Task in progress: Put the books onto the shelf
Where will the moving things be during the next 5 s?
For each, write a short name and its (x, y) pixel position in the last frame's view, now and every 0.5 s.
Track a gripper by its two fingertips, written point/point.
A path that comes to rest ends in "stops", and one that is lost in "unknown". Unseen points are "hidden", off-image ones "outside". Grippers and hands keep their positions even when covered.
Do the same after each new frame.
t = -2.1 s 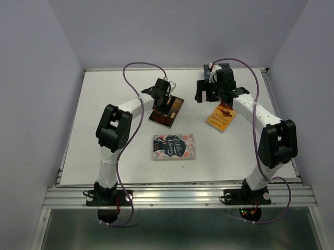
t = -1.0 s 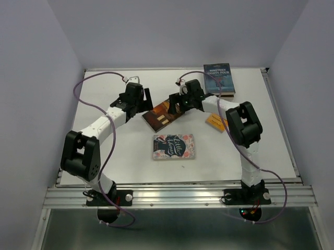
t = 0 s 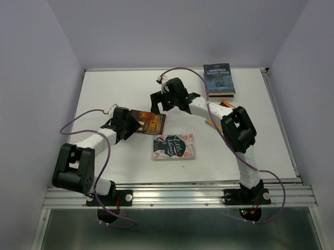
dark brown paperback book: (147, 122) (148, 121) (149, 120) (156, 104) (163, 89) (170, 73) (205, 71) (218, 73) (219, 75) stops
robot's left gripper: (131, 132)/(140, 125) (135, 127)/(140, 122) (134, 123)/(138, 119) (134, 123)/(138, 119) (130, 116)/(140, 108) (117, 93)/(129, 82) (121, 97)/(134, 87) (124, 100)/(137, 91) (125, 103)/(139, 94) (128, 104)/(143, 96) (130, 104)/(144, 98)
robot's right gripper: (151, 111)/(164, 105) (149, 118)/(158, 111) (154, 117)/(158, 115) (153, 114)/(155, 114) (158, 112)/(158, 112) (181, 74)/(181, 74) (225, 66)/(226, 66) (227, 78)/(227, 78) (228, 77)/(229, 77) (228, 76)/(229, 77) (227, 77)/(231, 80)

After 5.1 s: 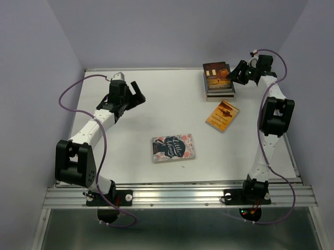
floral Little Women book: (173, 148) (173, 148) (173, 148) (173, 148) (169, 148) (174, 139) (174, 138) (175, 138) (173, 138) (171, 142) (172, 143)
robot's left gripper: (130, 104)/(144, 98) (147, 107)/(162, 105) (158, 123)/(172, 123) (160, 134)/(169, 134) (158, 140)/(167, 139) (159, 144)/(168, 143) (161, 143)/(167, 142) (163, 142)/(167, 141) (160, 141)/(166, 139) (150, 128)/(159, 124) (151, 141)/(159, 137)
robot's right gripper: (227, 77)/(232, 80) (230, 78)/(241, 85) (207, 126)/(220, 133) (188, 160)/(201, 163) (177, 146)/(189, 151) (171, 120)/(183, 124) (177, 132)/(190, 134) (181, 140)/(185, 140) (180, 135)/(183, 136) (179, 129)/(179, 129) (179, 129)/(185, 130)

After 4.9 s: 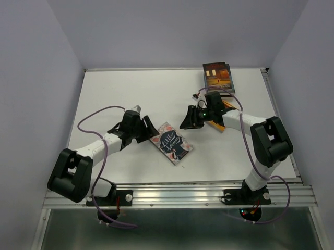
floral Little Women book: (171, 143) (174, 143) (173, 142) (174, 136) (178, 127) (204, 86) (218, 73) stops
robot's left gripper: (150, 137)/(159, 133) (155, 143)/(161, 140) (156, 142)/(161, 139) (156, 142)/(161, 139) (145, 129)/(157, 122) (135, 111)/(148, 104) (134, 112)/(147, 105) (134, 113)/(147, 106) (137, 114)/(149, 108) stops
robot's right gripper: (179, 127)/(183, 128) (177, 138)/(182, 138) (176, 135)/(179, 136) (176, 140)/(178, 140) (183, 124)/(185, 124) (210, 85)/(212, 86) (224, 72)/(226, 73) (226, 72)/(228, 73) (224, 72)/(234, 77) (232, 85)/(247, 87) (230, 92)/(246, 93)

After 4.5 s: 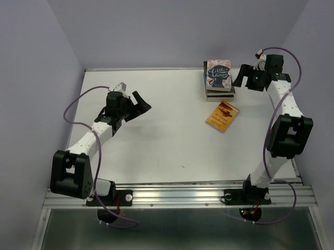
robot's left gripper: (138, 113)/(150, 106) (138, 112)/(150, 106) (137, 112)/(150, 106) (137, 111)/(149, 105) (161, 106)/(175, 105) (186, 105)/(199, 106) (200, 111)/(211, 113) (206, 114)/(210, 115) (206, 116)/(210, 117) stops
robot's right gripper: (232, 85)/(247, 88) (230, 92)/(246, 93) (229, 92)/(245, 93) (231, 84)/(247, 87) (233, 100)/(248, 109) (225, 113)/(237, 122) (220, 111)/(231, 120) (218, 110)/(226, 119) (219, 105)/(225, 113) (221, 112)/(224, 118) (224, 114)/(228, 119)

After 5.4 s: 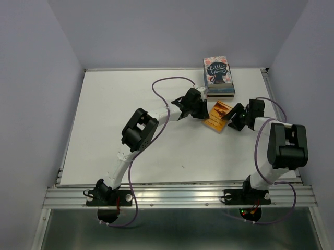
orange paperback book: (219, 117) (217, 115) (216, 113) (218, 111) (221, 96) (224, 81) (222, 73) (218, 71) (216, 72) stops
robot's left gripper: (206, 117)/(209, 117) (206, 117)/(208, 117) (206, 117)/(208, 117) (206, 117)/(208, 117) (182, 108)/(193, 108) (166, 92)/(177, 91) (159, 93)/(170, 92) (158, 94)/(169, 93) (158, 94)/(169, 93) (158, 94)/(169, 93) (157, 91)/(168, 90)
robot's right gripper: (223, 118)/(229, 125) (221, 116)/(225, 120) (219, 112)/(221, 115) (220, 116)/(222, 118) (228, 106)/(231, 107) (231, 85)/(234, 86) (223, 73)/(225, 73) (219, 70)/(228, 72) (218, 75)/(231, 77) (213, 73)/(229, 71) (206, 80)/(221, 75)

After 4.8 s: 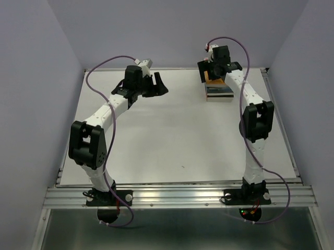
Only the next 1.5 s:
robot's left gripper: (157, 91)/(168, 90) (157, 91)/(168, 90) (153, 91)/(166, 89) (110, 93)/(125, 85)
robot's right gripper: (204, 79)/(220, 74) (208, 81)/(223, 74) (208, 76)/(225, 72) (252, 102)/(268, 113)

